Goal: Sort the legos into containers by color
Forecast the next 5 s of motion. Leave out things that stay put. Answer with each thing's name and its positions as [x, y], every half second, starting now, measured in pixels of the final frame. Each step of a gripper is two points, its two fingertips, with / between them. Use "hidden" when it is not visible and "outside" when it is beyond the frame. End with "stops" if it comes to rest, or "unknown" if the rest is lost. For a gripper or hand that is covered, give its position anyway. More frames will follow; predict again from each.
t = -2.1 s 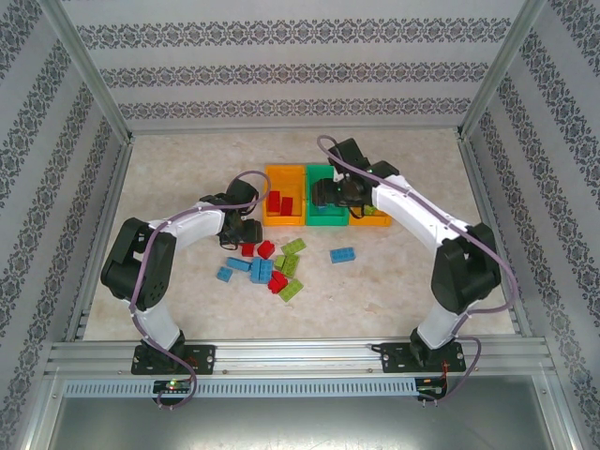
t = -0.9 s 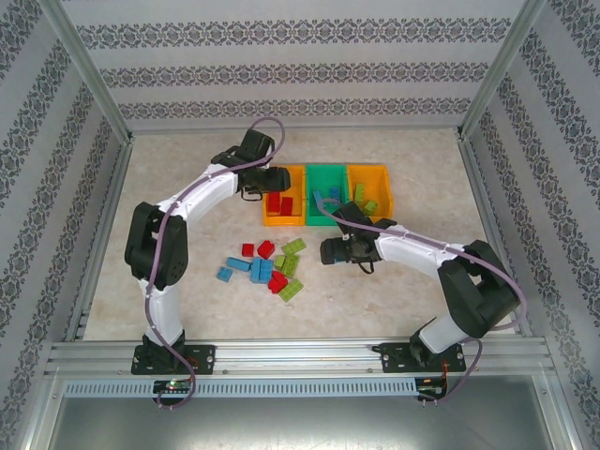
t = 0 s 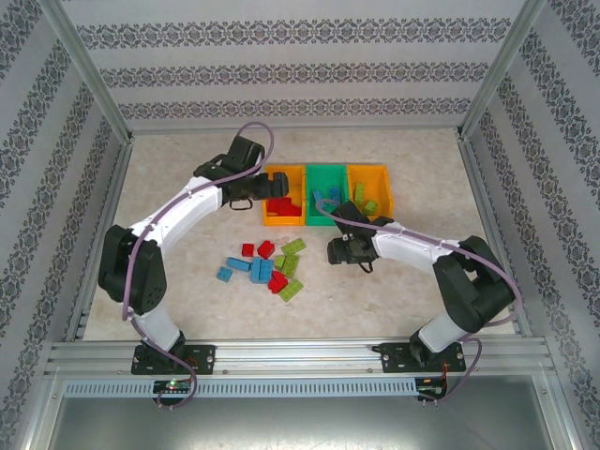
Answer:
small red brick: [265, 249] [265, 249] [265, 249] [265, 249] [265, 249] [265, 249] [265, 249] hidden hidden hidden [285, 193]
robot's left gripper: [250, 191]/[282, 188] [236, 227]/[268, 226] [245, 235]/[276, 237] [250, 238]/[276, 246] [257, 237]/[276, 250] [262, 242]/[274, 251] [264, 243]/[272, 249] [278, 193]/[287, 197] [272, 186]/[293, 190] [252, 188]/[285, 192] [237, 211]/[270, 214]
robot's right gripper: [336, 256]/[356, 255] [325, 197]/[344, 196] [320, 190]/[341, 189] [320, 189]/[345, 188] [329, 190]/[356, 190] [336, 196]/[363, 197] [341, 204]/[369, 204] [327, 230]/[354, 227] [320, 235]/[347, 231] [289, 255]/[314, 248] [293, 264]/[317, 259]

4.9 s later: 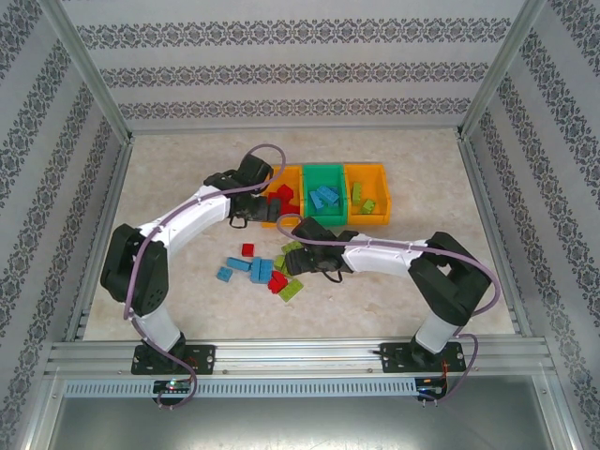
robot's left gripper: [238, 210]/[271, 213] [235, 214]/[268, 216] [234, 217]/[266, 219] [217, 242]/[251, 244] [215, 244]/[248, 246] [215, 244]/[248, 246] [215, 245]/[248, 246] [215, 245]/[248, 246] [215, 245]/[248, 246] [214, 246]/[248, 248] [214, 250]/[247, 251]
robot's right gripper: [293, 264]/[317, 259] [309, 266]/[332, 261] [319, 259]/[344, 257] [288, 272]/[311, 267] [281, 272]/[304, 267] [302, 266]/[325, 262] [293, 267]/[318, 261] [293, 268]/[316, 262] [309, 264]/[333, 259] [294, 265]/[321, 259] [289, 266]/[318, 263]

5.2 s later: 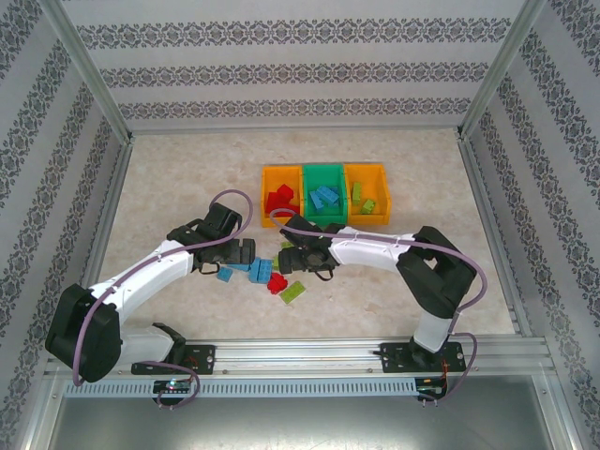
orange bin: [282, 196] [282, 196] [282, 196] [282, 196] [282, 196] [282, 196] [282, 196] [279, 196] [268, 194] stops
green bin: [324, 195] [324, 195] [324, 195] [324, 195] [324, 195] [324, 195] [324, 195] [321, 194] [310, 196] stops
orange bin: [367, 194] [367, 194] [367, 194] [367, 194] [367, 194] [367, 194] [367, 194] [364, 194] [353, 197] stops
long blue brick: [327, 194] [327, 194] [327, 194] [327, 194] [327, 194] [327, 194] [327, 194] [325, 194] [314, 195] hidden hidden
long lime green brick: hidden hidden hidden hidden [364, 192] [364, 193] [366, 193] [363, 193] [355, 193] [352, 194] hidden
long lime green brick: [293, 247] [293, 247] [293, 247] [293, 247] [293, 247] hidden hidden hidden [308, 237] hidden hidden
robot's left gripper: [214, 250]/[247, 251] [214, 250]/[247, 251] [229, 248]/[261, 256] [258, 242]/[285, 260] [275, 239]/[296, 258] [282, 239]/[299, 257] [289, 246]/[299, 257] [293, 250]/[299, 256] [299, 248]/[305, 253] [317, 233]/[323, 237] [347, 204]/[354, 207]
robot's right gripper: [288, 265]/[317, 263] [296, 263]/[316, 262] [334, 220]/[355, 223] [358, 182]/[378, 186] [355, 180]/[379, 186] [356, 182]/[381, 188] [374, 182]/[397, 188] [372, 191]/[389, 195] [356, 202]/[370, 205] [364, 192]/[387, 200] [373, 214]/[396, 223]

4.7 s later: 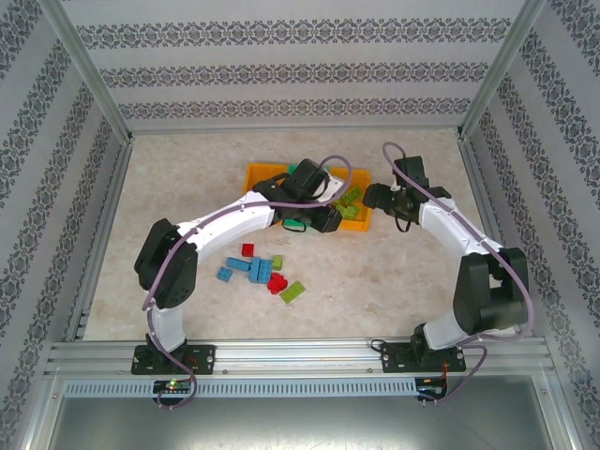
long lime green brick: [292, 292] [292, 292] [292, 292] [292, 292] hidden hidden hidden hidden hidden [342, 205] [342, 205]
robot's left gripper: [331, 219]/[337, 223] [347, 200]/[355, 203] [328, 192]/[357, 197] [300, 177]/[334, 182] [258, 195]/[292, 197] [239, 205]/[274, 205] [237, 213]/[271, 213] [245, 226]/[278, 229] [260, 248]/[289, 254] [271, 258]/[292, 263] [277, 260]/[292, 264]
robot's right gripper: [370, 199]/[393, 207] [372, 219]/[395, 228] [323, 258]/[349, 249] [288, 303]/[313, 282] [279, 302]/[302, 284] [292, 294]/[311, 281] [329, 265]/[351, 259] [338, 207]/[361, 206] [335, 193]/[362, 193] [338, 184]/[368, 185] [357, 188]/[389, 193]

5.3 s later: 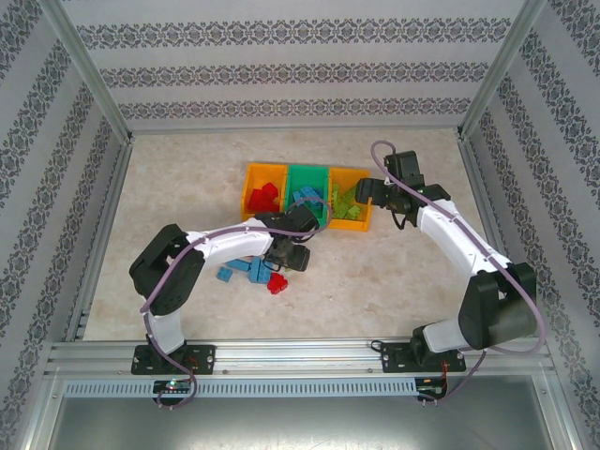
small lime green brick: hidden hidden hidden [296, 264] hidden hidden [348, 202] stops
robot's left gripper: [282, 258]/[300, 264] [279, 261]/[300, 266] [282, 265]/[301, 267] [293, 261]/[302, 263] [332, 210]/[342, 213] [336, 193]/[348, 194] [334, 190]/[364, 192] [307, 185]/[340, 187] [225, 211]/[259, 205] [202, 234]/[236, 225] [202, 235]/[235, 226]
robot's right gripper: [363, 191]/[395, 197] [364, 195]/[396, 200] [370, 197]/[401, 204] [380, 201]/[412, 209] [386, 212]/[416, 222] [384, 222]/[412, 232] [382, 223]/[409, 232] [344, 233]/[371, 231] [286, 280]/[310, 267] [276, 281]/[299, 269] [289, 275]/[312, 266]

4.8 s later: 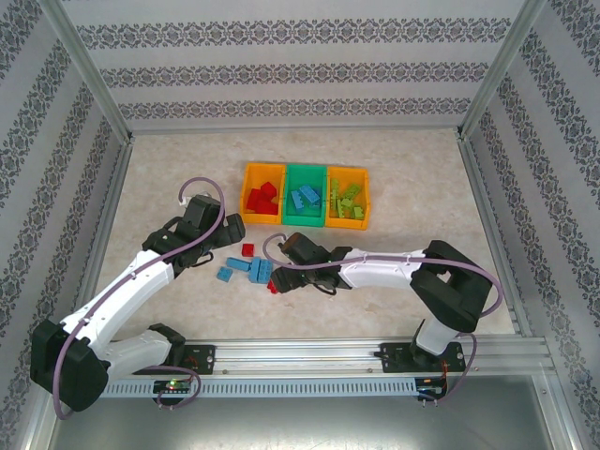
small red brick: hidden [288, 271] hidden hidden hidden [269, 200] [267, 198] [265, 197] [263, 196] hidden hidden
small red brick: [275, 286] [266, 292] [263, 295] stops
robot's left gripper: [202, 234]/[235, 225] [202, 237]/[235, 227] [203, 240]/[236, 230] [202, 242]/[235, 233] [200, 245]/[233, 236] [204, 251]/[237, 246] [214, 251]/[247, 248] [230, 248]/[259, 247] [239, 249]/[259, 249] [247, 246]/[257, 246] [248, 235]/[257, 235]
robot's right gripper: [279, 278]/[301, 268] [297, 271]/[320, 262] [285, 281]/[306, 265] [285, 283]/[297, 269] [290, 273]/[295, 267] [272, 208]/[278, 206] [267, 192]/[275, 193] [261, 181]/[280, 186] [283, 180]/[304, 185] [322, 191]/[346, 197] [341, 202]/[365, 210]

